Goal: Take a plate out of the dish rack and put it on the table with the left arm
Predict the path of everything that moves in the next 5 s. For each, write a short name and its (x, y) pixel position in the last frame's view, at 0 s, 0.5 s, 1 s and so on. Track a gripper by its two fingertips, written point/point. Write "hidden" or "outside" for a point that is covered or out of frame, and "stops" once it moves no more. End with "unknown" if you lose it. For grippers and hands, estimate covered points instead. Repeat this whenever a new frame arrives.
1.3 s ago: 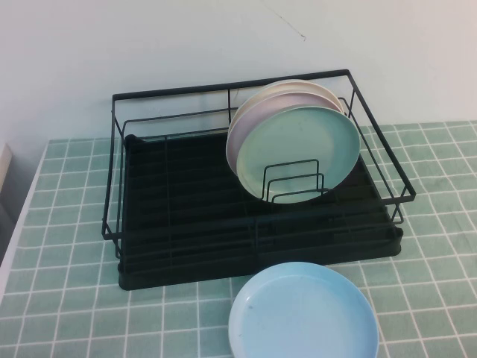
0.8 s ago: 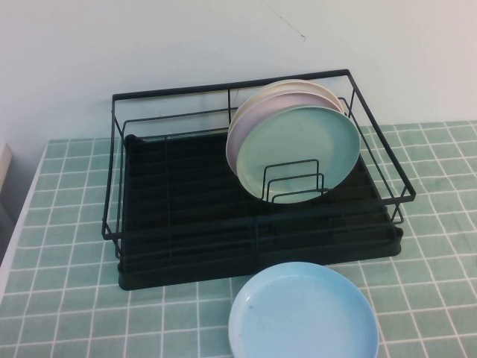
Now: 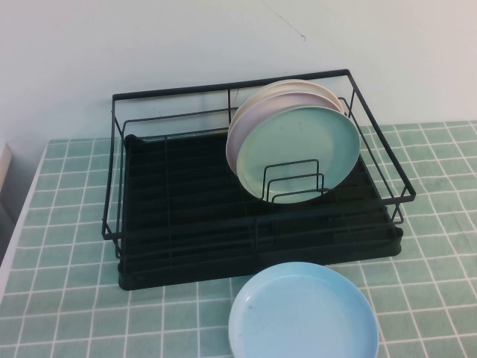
mint green plate: (298, 154) (298, 154) (298, 154) (298, 154) (298, 154) (298, 154) (298, 154) (298, 154) (320, 99) (314, 112) (289, 227)
robot's left gripper: outside outside outside outside (110, 118)/(110, 118) (182, 94)/(187, 98) (238, 105)/(257, 127) (245, 131)/(268, 143) (249, 118)/(252, 120) (258, 48)/(262, 50) (198, 239)/(202, 240)

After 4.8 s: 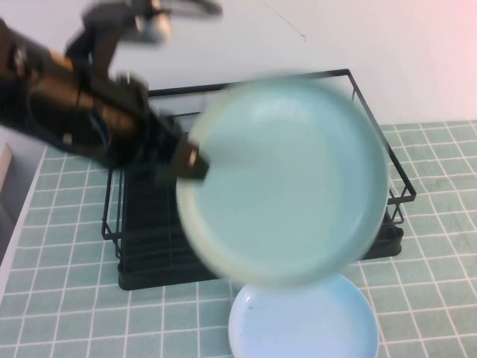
mint green plate: (283, 181) (298, 297) (301, 314) (303, 327) stops
robot's left gripper: (205, 167)/(209, 168) (223, 296)/(226, 296) (233, 314)/(238, 314) (214, 286)/(243, 290) (78, 186)/(78, 187) (47, 280)/(47, 280) (11, 296)/(12, 297) outside outside outside outside

